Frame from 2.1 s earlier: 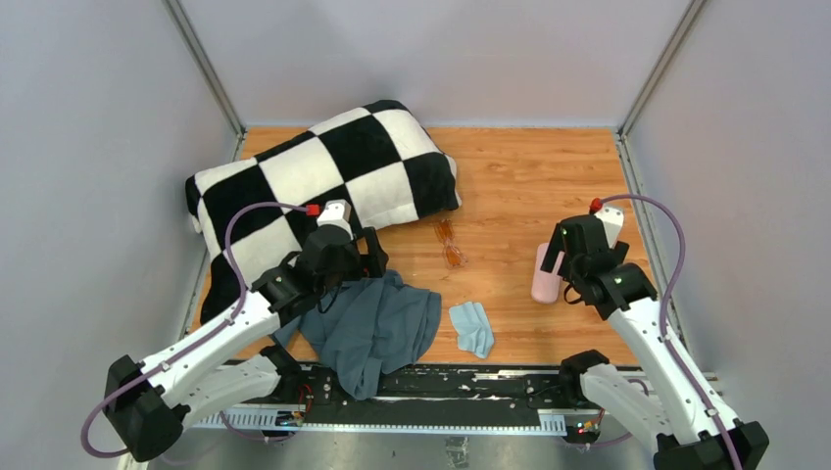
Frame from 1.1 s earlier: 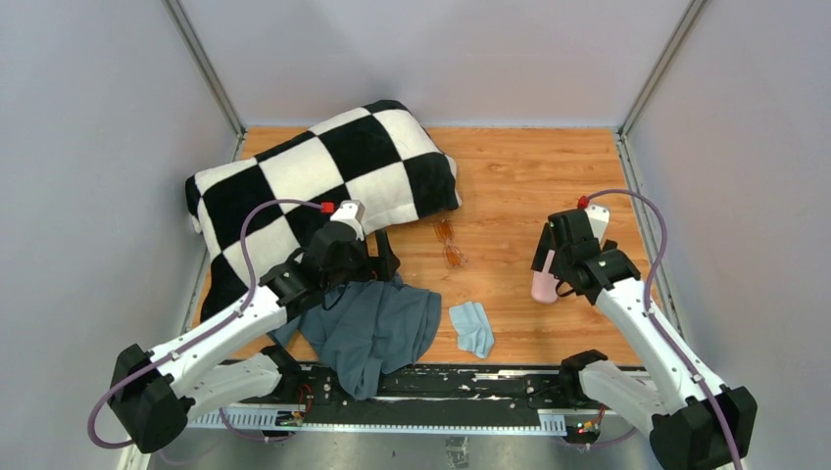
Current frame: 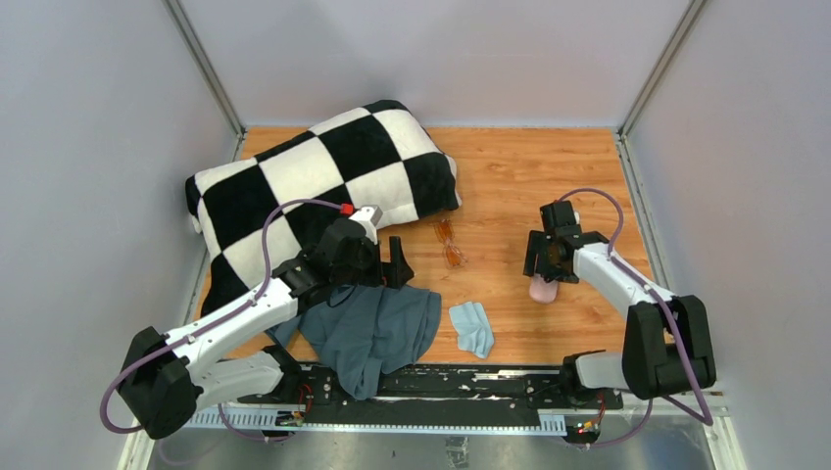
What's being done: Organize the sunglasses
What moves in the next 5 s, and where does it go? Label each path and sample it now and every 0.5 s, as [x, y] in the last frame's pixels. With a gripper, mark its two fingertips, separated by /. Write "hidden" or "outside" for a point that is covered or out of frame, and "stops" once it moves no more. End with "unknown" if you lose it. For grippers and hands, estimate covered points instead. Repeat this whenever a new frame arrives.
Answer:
pink glasses case: [545, 273] [534, 270] [521, 268] [503, 254] [485, 239] [483, 237] [482, 235] stops
robot's left gripper: [380, 269]/[412, 272] [369, 269]/[403, 270] [377, 266]/[410, 268] [425, 255]/[448, 258] [451, 242]/[468, 244] [466, 233]/[478, 232] [472, 234]/[483, 231] [476, 232]/[482, 230] [474, 231]/[478, 228] [467, 234]/[471, 230] [463, 228]/[463, 228]
robot's right gripper: [531, 274]/[559, 278] [529, 273]/[554, 278] [509, 271]/[531, 277] [486, 252]/[497, 255] [483, 247]/[487, 248] [484, 247]/[485, 247] [483, 244]/[482, 245] [482, 247]/[481, 247] [483, 242]/[480, 245] [484, 239]/[478, 245] [483, 229]/[477, 243]

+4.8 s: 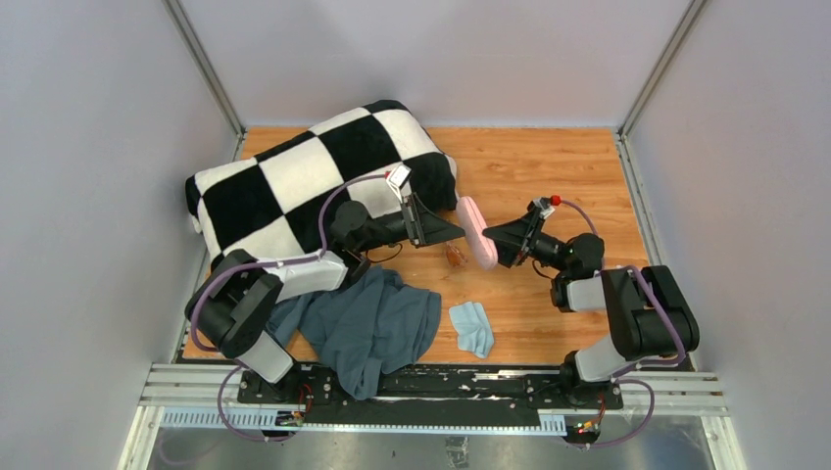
robot's left gripper: [464, 232]/[465, 231] [464, 230]/[464, 230] [462, 228]/[470, 222] [467, 232]/[478, 225] [470, 228]/[480, 221] [465, 231]/[473, 222] [463, 229]/[467, 222] [458, 230]/[461, 222] stops
robot's right gripper: [482, 232]/[476, 244] [484, 228]/[478, 241] [485, 230]/[488, 234] [482, 236]/[484, 241] [471, 241]/[471, 246] [471, 239]/[471, 246] [471, 237]/[470, 244] [473, 231]/[467, 243] [482, 215]/[471, 232] [486, 214]/[476, 227] [485, 207]/[472, 225]

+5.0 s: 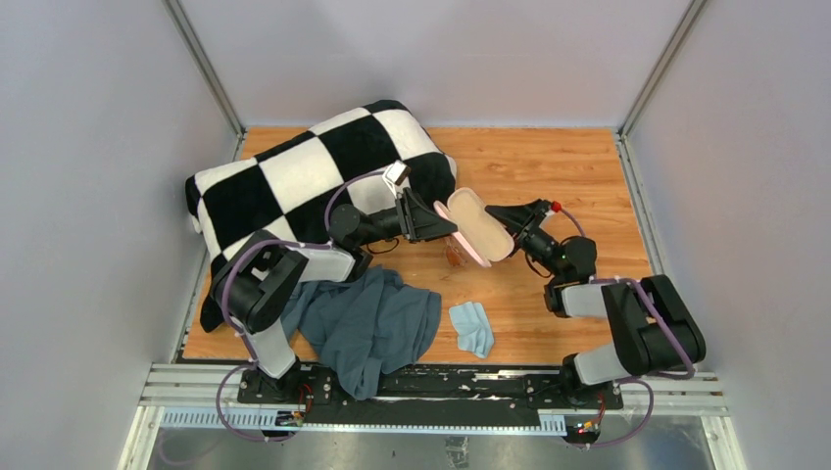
pink glasses case: [474, 227] [476, 239] [476, 249] [483, 253] [508, 252] [514, 253] [511, 248] stops
robot's left gripper: [461, 228]/[458, 225] [463, 237]/[459, 235] [462, 249]/[457, 246] [463, 249]/[459, 245] [447, 238]/[454, 234] [400, 234]/[427, 234] [391, 235]/[419, 235] [387, 241]/[417, 240] [389, 265]/[421, 270] [393, 273]/[422, 277] [396, 273]/[422, 276]
robot's right gripper: [484, 207]/[472, 224] [479, 219]/[486, 225] [480, 245]/[486, 246] [484, 249]/[485, 249] [516, 253]/[518, 254] [526, 263]/[527, 265] [522, 254]/[524, 257] [525, 229]/[543, 246] [493, 303]/[509, 305] [487, 317]/[498, 316] [476, 304]/[476, 304]

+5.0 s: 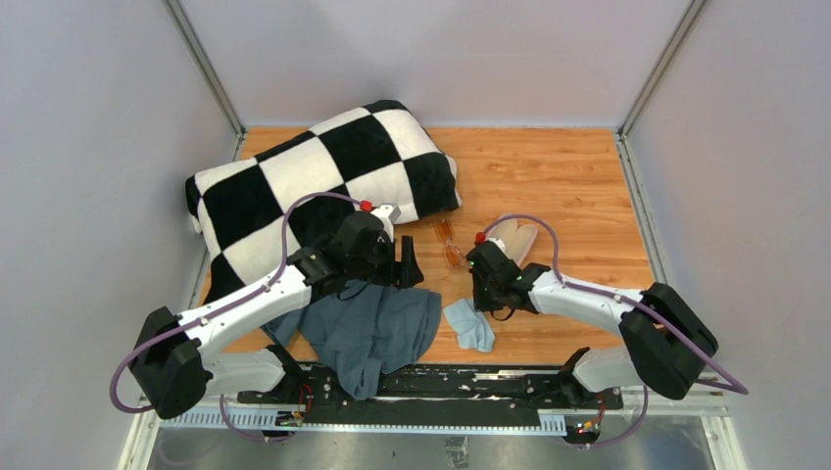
pink glasses case: [506, 245] [506, 245] [506, 245] [506, 245] [503, 233] [496, 217] stops
robot's left gripper: [396, 273]/[422, 276] [400, 277]/[426, 281] [406, 279]/[433, 284] [403, 275]/[430, 280] [401, 276]/[429, 282] [398, 277]/[426, 284] [400, 278]/[428, 284] [408, 287]/[434, 295] [436, 309]/[453, 315] [451, 302]/[467, 306] [455, 301]/[465, 304]
robot's right gripper: [476, 304]/[476, 304] [507, 314]/[513, 315] [511, 283]/[523, 285] [497, 254]/[509, 256] [493, 242]/[500, 244] [482, 219]/[493, 227] [497, 227]/[509, 235] [511, 239]/[527, 245] [508, 318]/[519, 320] [506, 314]/[515, 316] [506, 314]/[514, 315]

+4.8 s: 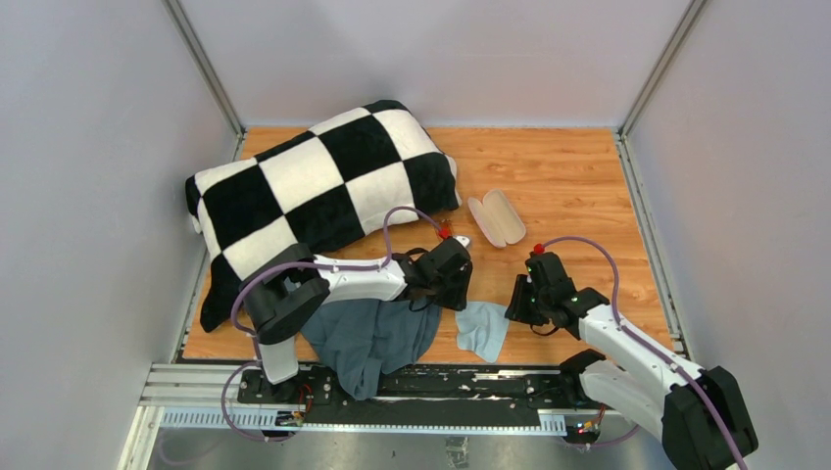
small light blue cleaning cloth: [482, 328] [482, 328] [482, 328] [482, 328] [482, 328] [483, 327] [487, 297] [490, 303] [489, 323] [487, 321] [484, 318]
robot's left gripper: [451, 301]/[465, 305] [462, 302]/[468, 303] [455, 298]/[467, 302] [455, 301]/[463, 303] [460, 305]/[463, 306] [462, 306]/[462, 306] [481, 267]/[481, 267] [473, 289]/[473, 289] [469, 310]/[469, 310] [464, 287]/[464, 287] [462, 277]/[462, 277]
robot's right gripper: [506, 314]/[515, 316] [506, 313]/[514, 314] [509, 309]/[516, 311] [509, 309]/[516, 310] [506, 308]/[510, 309] [509, 309]/[509, 309] [512, 273]/[512, 273] [518, 292]/[518, 292] [520, 310]/[520, 310] [515, 292]/[515, 292] [512, 281]/[512, 281]

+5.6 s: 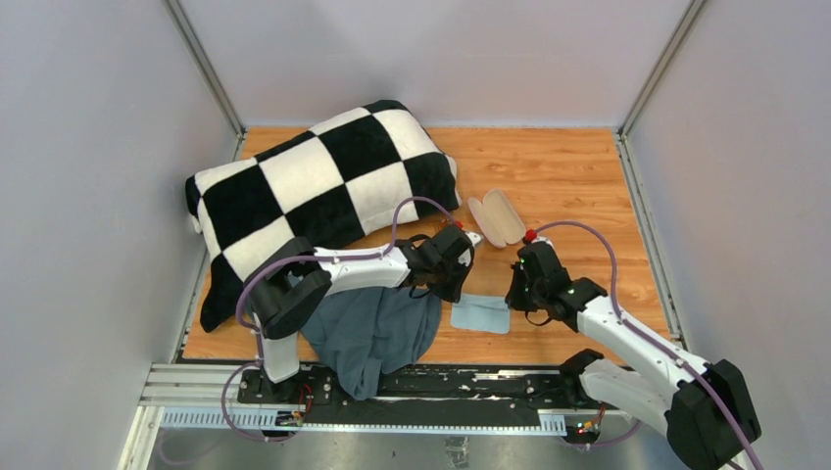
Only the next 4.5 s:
robot's right gripper: [507, 299]/[507, 299] [507, 305]/[507, 305] [508, 312]/[508, 312] [509, 315]/[509, 315] [508, 320]/[508, 320] [501, 325]/[506, 325] [489, 311]/[496, 312] [474, 310]/[481, 311] [471, 319]/[477, 320] [471, 336]/[477, 335]

